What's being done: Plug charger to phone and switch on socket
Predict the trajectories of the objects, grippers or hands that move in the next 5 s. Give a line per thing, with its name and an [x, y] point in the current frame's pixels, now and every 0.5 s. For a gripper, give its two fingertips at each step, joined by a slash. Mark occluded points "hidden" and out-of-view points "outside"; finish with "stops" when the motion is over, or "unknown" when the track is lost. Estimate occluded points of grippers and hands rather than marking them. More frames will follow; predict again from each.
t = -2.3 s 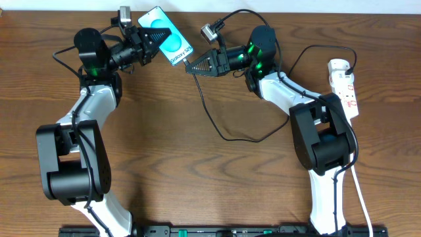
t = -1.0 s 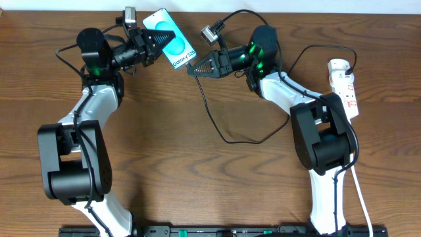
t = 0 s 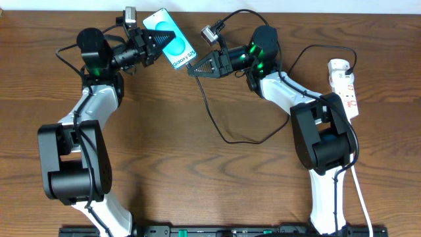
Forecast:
blue Galaxy phone: [170, 39] [170, 39] [170, 39] [170, 39] [174, 43] [180, 49] [181, 52] [182, 56] [182, 56] [181, 63] [179, 83]
black charger cable: [272, 134] [272, 134] [272, 134] [272, 134] [274, 134] [275, 134] [276, 134] [276, 134] [276, 134] [278, 139] [280, 150]
robot's left gripper: [174, 36]/[174, 35] [174, 36]/[174, 35] [175, 36]/[175, 35] [175, 36]/[175, 36] [176, 38]/[176, 38] [185, 46]/[185, 46] [185, 48]/[185, 48] [186, 54]/[186, 54] [186, 52]/[186, 52] [185, 57]/[185, 57] [180, 82]/[181, 82]
robot's right gripper: [190, 72]/[190, 72] [190, 72]/[190, 72] [190, 72]/[190, 72] [190, 72]/[190, 72] [190, 69]/[190, 70] [190, 59]/[190, 61] [191, 57]/[189, 62] [222, 49]/[219, 53] [245, 42]/[241, 49] stops

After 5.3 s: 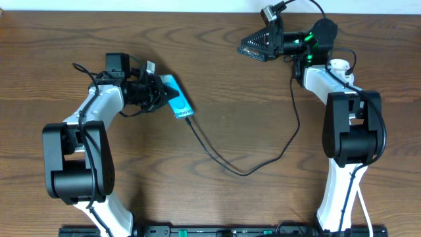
blue Galaxy phone: [176, 96] [176, 106] [174, 110] [173, 113] [172, 114] [174, 115] [174, 116] [176, 116] [179, 115] stops
black charger cable: [281, 155] [282, 158] [282, 159] [282, 159] [282, 159] [282, 159] [282, 159] [285, 159] [289, 159] stops
robot's left gripper: [177, 95]/[177, 94] [177, 106]/[178, 106] [174, 110]/[174, 109] [172, 111]/[173, 111] [171, 113]/[172, 112] [173, 116]/[174, 115] [173, 116]/[174, 115] [169, 120]/[177, 114] [168, 122]/[181, 112] [152, 119]/[172, 107] [139, 105]/[165, 91]
robot's right gripper: [243, 43]/[238, 50] [239, 44]/[235, 51] [238, 45]/[234, 52] [238, 45]/[234, 51] [237, 45]/[233, 52] [237, 46]/[233, 52] [237, 46]/[233, 52] [235, 46]/[231, 52] [235, 47]/[231, 52] [237, 46]/[233, 52] [243, 34]/[239, 45]

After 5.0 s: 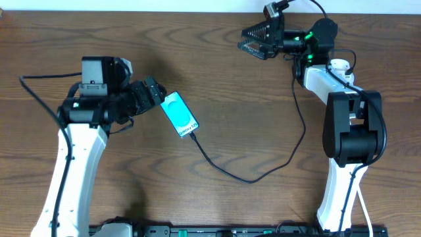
robot's right gripper: [243, 33]/[239, 44] [239, 54]/[247, 75] [268, 65]/[294, 79] [335, 89]/[374, 105] [376, 84]/[407, 112] [364, 70]/[383, 93] [366, 55]/[384, 77] [359, 62]/[376, 82] [354, 71]/[373, 86] [342, 78]/[357, 91] [335, 77]/[349, 87]

